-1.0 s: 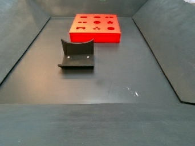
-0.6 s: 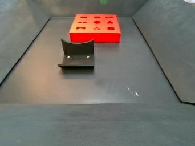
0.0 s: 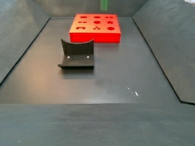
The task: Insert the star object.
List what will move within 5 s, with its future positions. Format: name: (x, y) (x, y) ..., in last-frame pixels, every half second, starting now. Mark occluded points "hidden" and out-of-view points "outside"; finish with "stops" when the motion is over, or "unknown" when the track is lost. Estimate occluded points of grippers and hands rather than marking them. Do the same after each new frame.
green star-shaped peg: (105, 5) (106, 7) (107, 9) (108, 10) (110, 11) stops

